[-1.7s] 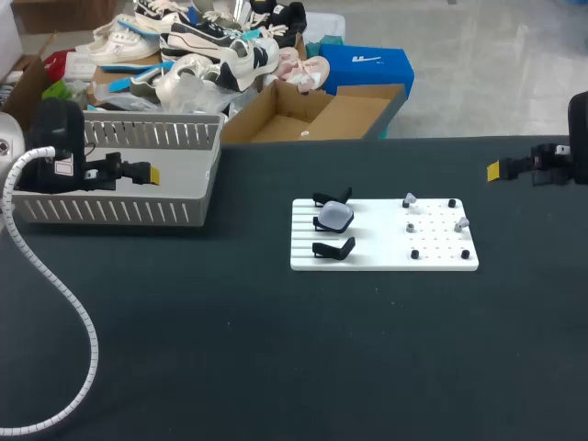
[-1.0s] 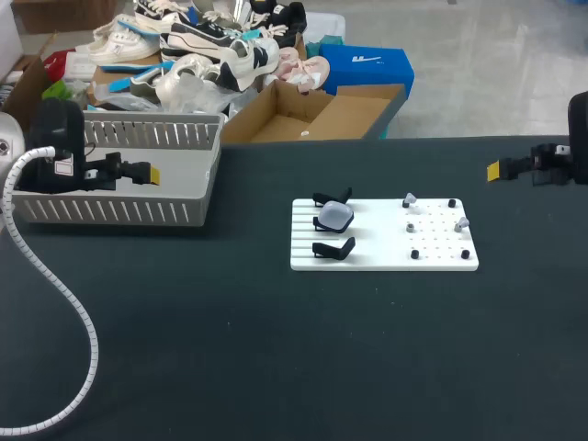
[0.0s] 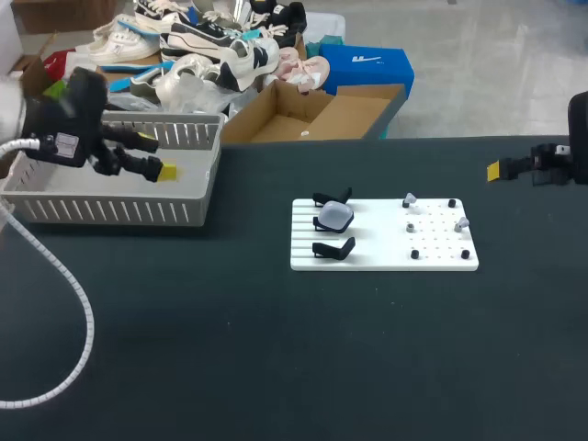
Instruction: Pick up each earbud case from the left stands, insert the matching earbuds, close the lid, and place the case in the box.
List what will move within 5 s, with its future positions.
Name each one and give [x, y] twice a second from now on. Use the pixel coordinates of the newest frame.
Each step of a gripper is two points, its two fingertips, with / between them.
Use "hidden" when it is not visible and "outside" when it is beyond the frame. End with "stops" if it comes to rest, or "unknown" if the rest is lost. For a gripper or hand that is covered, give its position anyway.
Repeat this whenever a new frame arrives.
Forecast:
robot's left gripper: [157, 148]/[178, 172] [213, 162]/[212, 204] [259, 172]/[257, 212] [294, 185]/[292, 225] [315, 188]/[320, 223] [316, 201]/[324, 232] [319, 203]/[325, 225] [323, 204]/[327, 225] [324, 208]/[327, 226] [327, 208]/[330, 227] [329, 211]/[331, 225]

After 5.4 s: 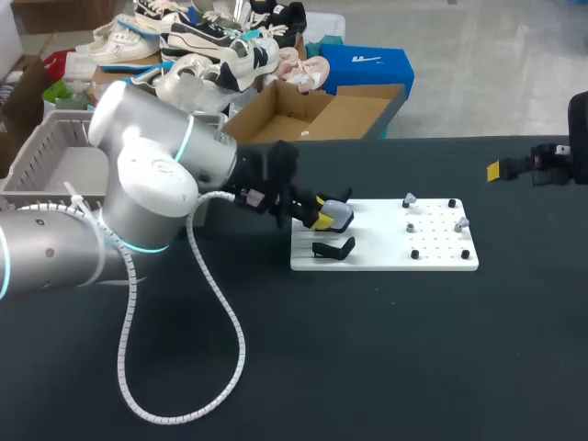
lavender earbud case: [335, 215] [334, 207] [344, 187] [354, 167] [365, 152] [376, 157] [379, 161] [381, 166] [371, 168] [340, 147] [330, 149]
robot's left gripper: [329, 214]/[330, 223] [328, 207]/[330, 216] [324, 174]/[326, 182] [333, 151]/[335, 159] [359, 152]/[361, 161] [368, 157]/[372, 168] [371, 160]/[375, 171] [373, 166]/[377, 177] [366, 172]/[369, 183] [330, 145]/[331, 155] [328, 154]/[329, 166]
robot's right gripper: [492, 176]/[533, 179] [492, 176]/[533, 179] [492, 176]/[533, 179] [455, 175]/[495, 170] [423, 178]/[460, 168] [401, 172]/[435, 161] [395, 168]/[426, 159] [397, 168]/[426, 160] [404, 160]/[435, 152] [436, 184]/[472, 175] [449, 193]/[487, 184]

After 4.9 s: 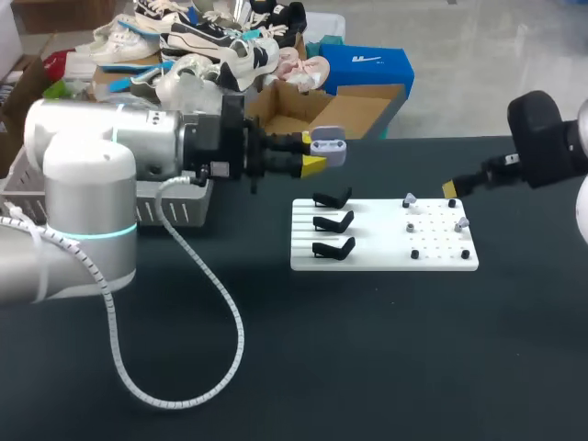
lavender earbud case: [328, 148] [337, 151] [344, 154] stops
robot's left gripper: [325, 151]/[325, 163] [339, 157]/[340, 170] stops
robot's right gripper: [448, 193]/[486, 184] [450, 197]/[489, 187] [470, 207]/[511, 194] [474, 230]/[515, 211] [462, 232]/[505, 212] [444, 230]/[492, 213] [453, 231]/[487, 218] [459, 231]/[480, 223] [457, 228]/[476, 220] stops

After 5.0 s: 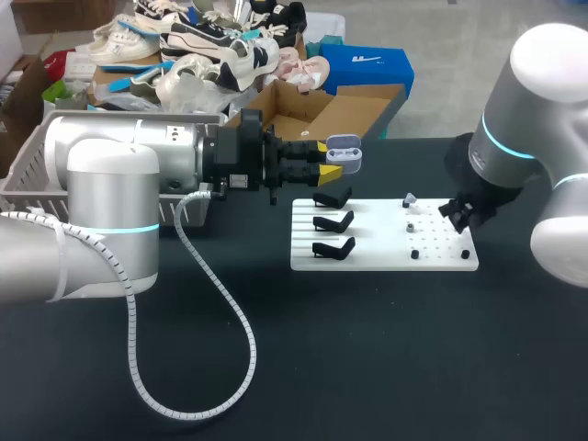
lavender earbud case: [344, 154] [344, 154] [344, 154] [344, 154] [344, 154] [344, 154] [344, 154] [349, 161] [372, 170] [383, 177] [383, 177]
lavender earbud: hidden hidden hidden hidden hidden hidden hidden [484, 217] [463, 209] [452, 201] [429, 182]
robot's left gripper: [339, 157]/[341, 170] [339, 157]/[341, 170] [339, 157]/[341, 170] [339, 157]/[341, 170] [339, 157]/[341, 170] [339, 157]/[341, 170] [339, 157]/[341, 170] [345, 163]/[346, 176] [367, 171]/[368, 185] [378, 179]/[380, 192] [378, 179]/[380, 192]
robot's right gripper: [461, 228]/[475, 222] [460, 227]/[471, 223] [463, 227]/[470, 224] [465, 221]/[473, 218] [466, 214]/[474, 211] [467, 214]/[474, 211] [482, 221]/[490, 220] [481, 220]/[491, 221] [464, 210]/[474, 213] [454, 202]/[464, 207] [426, 180]/[434, 185]

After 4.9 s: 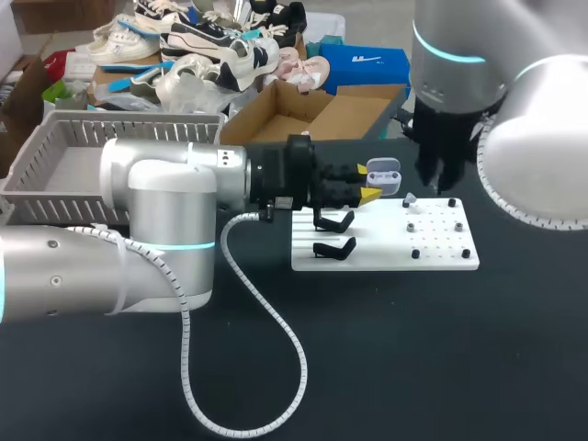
lavender earbud: [435, 185] [404, 170] [396, 167] [393, 168] [391, 168] [392, 167] [391, 168] [389, 170] [388, 172] stops
robot's right gripper: [434, 185]/[443, 190] [405, 169]/[414, 173] [396, 168]/[405, 171] [390, 168]/[399, 171] [392, 169]/[401, 173] [394, 169]/[402, 172] [391, 168]/[400, 172] [390, 172]/[398, 176] [388, 174]/[397, 177] [390, 175]/[401, 180] [408, 174]/[423, 179]

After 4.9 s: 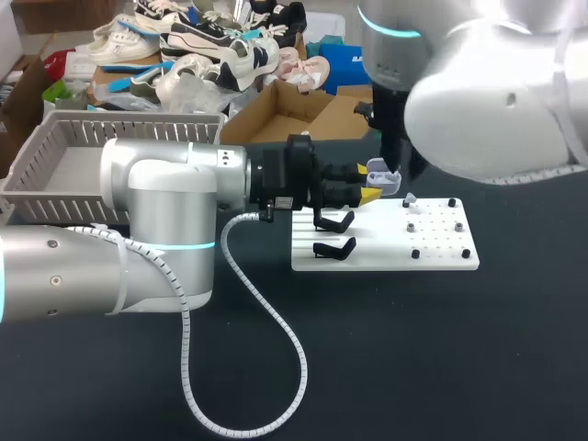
robot's right gripper: [401, 171]/[415, 176] [440, 187]/[463, 193] [452, 189]/[475, 195] [439, 186]/[458, 191] [421, 191]/[440, 196] [412, 197]/[431, 203] [406, 199]/[423, 204] [404, 199]/[421, 204] [404, 200]/[420, 205] [402, 201]/[417, 206] [403, 201]/[415, 204]

